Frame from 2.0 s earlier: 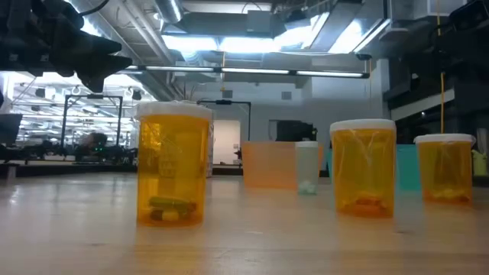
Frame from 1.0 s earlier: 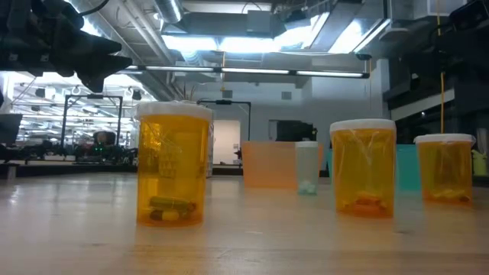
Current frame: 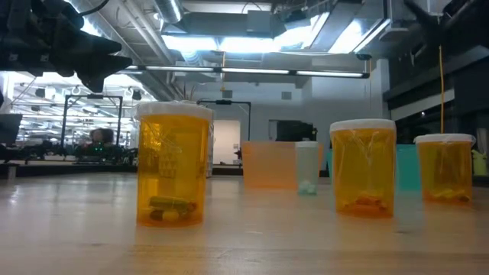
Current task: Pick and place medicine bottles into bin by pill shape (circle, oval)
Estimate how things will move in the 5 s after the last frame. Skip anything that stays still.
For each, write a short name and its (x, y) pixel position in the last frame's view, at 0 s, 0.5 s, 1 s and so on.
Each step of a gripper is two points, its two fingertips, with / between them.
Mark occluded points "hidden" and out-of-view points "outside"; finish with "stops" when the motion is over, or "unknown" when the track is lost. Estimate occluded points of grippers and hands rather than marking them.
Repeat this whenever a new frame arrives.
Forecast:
robot's left gripper: (134, 65)/(124, 52) (134, 65)/(124, 52) (134, 65)/(124, 52) (134, 65)/(124, 52) (134, 65)/(124, 52) (134, 65)/(124, 52) (136, 41)/(128, 20) outside outside outside (187, 64)/(176, 38)
robot's right gripper: outside outside outside (364, 16)/(376, 38) (360, 29)/(376, 48) (354, 33)/(370, 50) (350, 30)/(366, 49) (349, 28)/(365, 48) stops

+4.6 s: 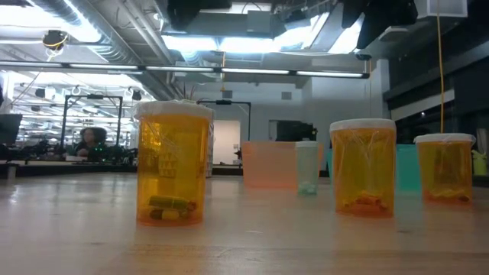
small pale yellow bottle: (186, 159) (186, 159) (186, 159) (186, 159) (186, 159) (196, 154) (242, 130) (270, 115) hidden hidden hidden
robot's left gripper: (230, 11)/outside (182, 72)/(169, 47) (174, 141)/(161, 136) (190, 143)/(179, 139) (198, 150)/(188, 147) (199, 147)/(194, 145) (264, 58)/(267, 52) (268, 124)/(272, 121) (264, 148)/(268, 147) stops
robot's right gripper: (350, 27)/(364, 47) (351, 27)/(363, 47) (348, 26)/(361, 46) (348, 26)/(361, 46) (348, 26)/(361, 46) (345, 22)/(358, 43) outside outside stops

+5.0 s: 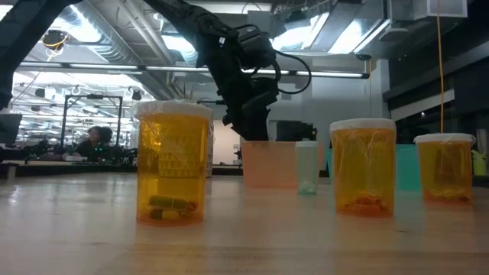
amber bottle with yellow and green capsules: (173, 163) (173, 163) (173, 163) (173, 163) (173, 163) (199, 164) (260, 165) (312, 166) (365, 167) (376, 167) (376, 167)
amber bottle with orange pills: (364, 168) (364, 168) (364, 168) (364, 168) (364, 168) (364, 168) (381, 168) (424, 169) (467, 169) (475, 170) (475, 170)
robot's left gripper: (262, 149)/(268, 148) (265, 141)/(273, 140) (288, 107)/(296, 103) (230, 87)/(222, 75) (123, 112)/(86, 95) (162, 141)/(145, 137) (264, 195)/(280, 195) (326, 152)/(347, 146) (299, 101)/(315, 92) (291, 116)/(302, 110) (278, 130)/(283, 127)

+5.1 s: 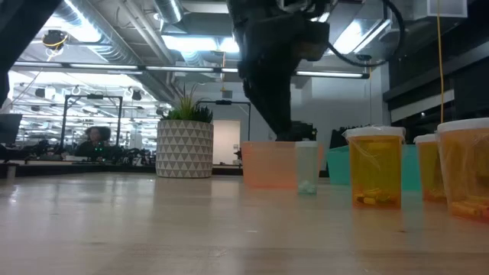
small pale green bottle: (307, 168) (320, 168) (338, 167) hidden hidden hidden hidden hidden hidden hidden hidden
robot's left gripper: (279, 136)/(283, 133) (298, 155)/(304, 154) (319, 157)/(327, 156) (343, 146)/(354, 143) (358, 137)/(369, 134) (367, 146)/(378, 143) (377, 139)/(389, 136) (383, 144)/(396, 141) (382, 152)/(395, 150) (381, 153)/(392, 152) (375, 99)/(382, 95)

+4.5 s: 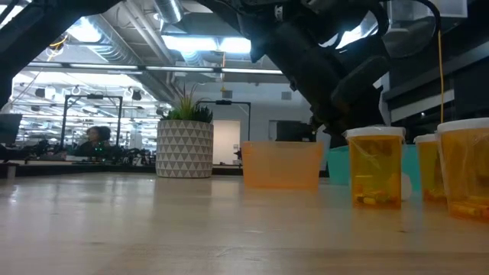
small pale green bottle: hidden hidden hidden (262, 99) (235, 78) (282, 119) hidden hidden hidden hidden hidden
robot's left gripper: (381, 153)/(392, 152) (375, 99)/(382, 95) (295, 86)/(299, 83) (265, 88)/(266, 85) (240, 69)/(241, 65) (284, 108)/(288, 106) (293, 143)/(297, 143) (293, 154)/(297, 154) (297, 152)/(301, 152) (297, 152)/(303, 152) (307, 124)/(315, 122)

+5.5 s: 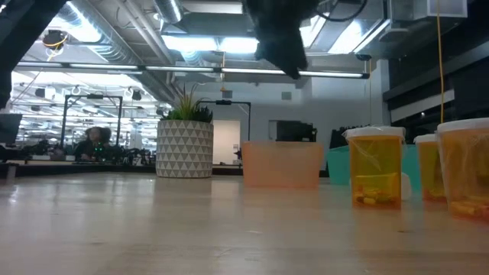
amber bottle with white cap: (445, 169) (445, 169) (445, 169) (445, 169) (445, 169) (445, 169) (442, 153) (437, 127) (387, 59) (368, 88) (355, 145)
robot's left gripper: (296, 76)/(302, 68) (271, 54)/(276, 37) outside outside outside outside outside outside outside outside outside
robot's right gripper: outside outside outside outside/(480, 115) (486, 98)/(457, 119) (487, 145)/(449, 151) (460, 148)/(426, 156) (451, 144)/(437, 152) (381, 43)/(387, 48) (365, 84)/(376, 83) (348, 144)/(360, 145)

